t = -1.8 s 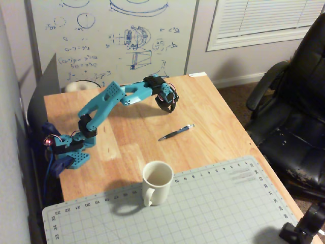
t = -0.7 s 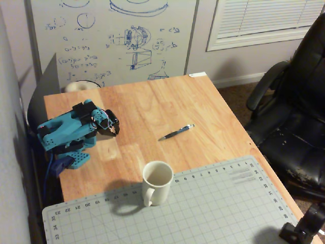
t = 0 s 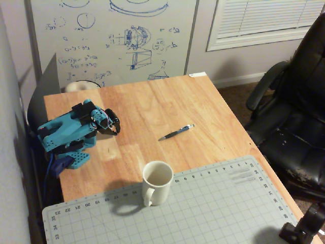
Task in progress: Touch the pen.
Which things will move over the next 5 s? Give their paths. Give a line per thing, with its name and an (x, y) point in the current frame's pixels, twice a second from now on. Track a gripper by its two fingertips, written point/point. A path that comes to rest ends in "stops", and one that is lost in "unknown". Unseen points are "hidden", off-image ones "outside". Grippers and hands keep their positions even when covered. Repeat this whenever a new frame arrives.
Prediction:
black robot gripper: (115, 135)/(117, 134) (121, 128)/(123, 127) (141, 122)/(143, 120) (173, 123)/(176, 121) (181, 129)/(185, 127) (175, 131)/(178, 129) (172, 131)/(175, 129) (175, 127)/(178, 126) (177, 130)/(180, 128) (178, 135)/(181, 134) (182, 141)/(185, 140)

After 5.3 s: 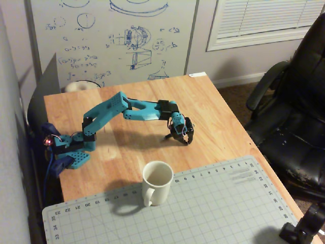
black robot gripper: (187, 145)/(189, 144) (188, 145)/(191, 143) (177, 130)/(180, 128) (176, 121)/(179, 120) (180, 123)/(183, 121) (182, 125)/(185, 123) (176, 127)/(179, 126) (175, 127)/(179, 126) (175, 129)/(178, 128) (172, 133)/(176, 131) (171, 136)/(175, 134)

